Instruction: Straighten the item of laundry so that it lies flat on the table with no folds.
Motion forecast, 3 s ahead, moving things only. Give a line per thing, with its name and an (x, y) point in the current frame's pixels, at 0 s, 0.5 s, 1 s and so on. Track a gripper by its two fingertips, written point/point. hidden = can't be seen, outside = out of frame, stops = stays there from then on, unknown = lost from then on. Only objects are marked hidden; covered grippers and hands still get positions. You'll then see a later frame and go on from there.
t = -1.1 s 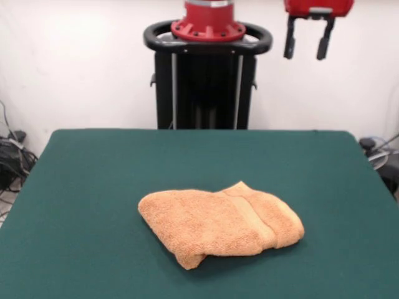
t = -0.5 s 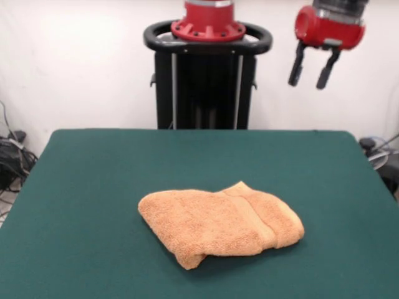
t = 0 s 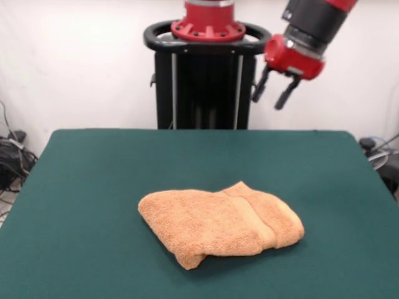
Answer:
gripper: (277, 106)/(261, 101) (239, 109)/(228, 100) (215, 73)/(209, 58) (225, 22)/(223, 0) (234, 25)/(231, 2) (239, 39)/(236, 18) (248, 42)/(248, 22)

